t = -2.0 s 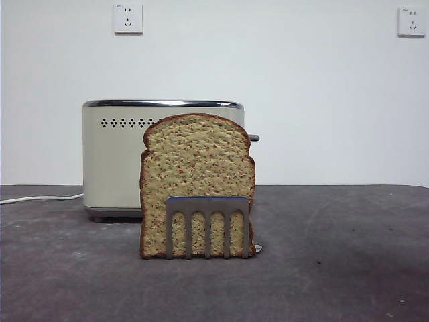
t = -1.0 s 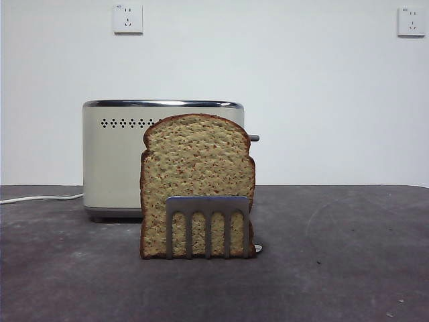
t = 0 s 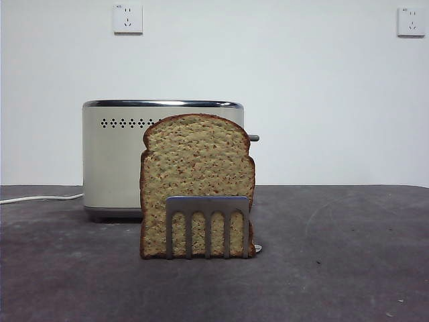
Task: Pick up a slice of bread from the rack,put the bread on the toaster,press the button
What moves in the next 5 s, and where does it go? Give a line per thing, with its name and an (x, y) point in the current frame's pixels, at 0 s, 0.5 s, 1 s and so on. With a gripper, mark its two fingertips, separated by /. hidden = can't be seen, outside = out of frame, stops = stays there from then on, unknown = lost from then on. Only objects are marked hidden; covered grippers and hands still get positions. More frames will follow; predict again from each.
slice of bread: (198, 187) (198, 187) (198, 187) (198, 187) (198, 164) (195, 58) (166, 14) (161, 46) (163, 77) (165, 102) (161, 113)
left gripper: outside outside (192, 78)/(186, 86) (196, 125)/(192, 127) (197, 122)/(194, 121) outside outside (156, 14)/(155, 15) (161, 52)/(159, 52) (166, 69)/(162, 69) (170, 54)/(155, 56)

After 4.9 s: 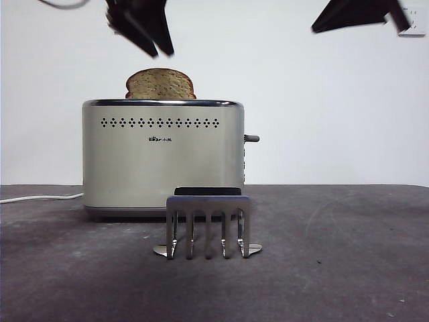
slice of bread: (161, 113) (161, 113) (161, 113) (162, 122) (162, 140) (162, 140) (161, 119) (157, 113) stops
grey toaster lever: (252, 138) (252, 138) (252, 138) (253, 147) (252, 167) (252, 167) (252, 142) (252, 138) stops
right gripper: (312, 28)/(314, 31) (273, 83)/(275, 85) (252, 118)/(254, 120) (248, 140)/(249, 142) (249, 160)/(251, 162) (249, 160)/(251, 162) (254, 136)/(256, 138) (297, 9)/(299, 11) outside outside outside

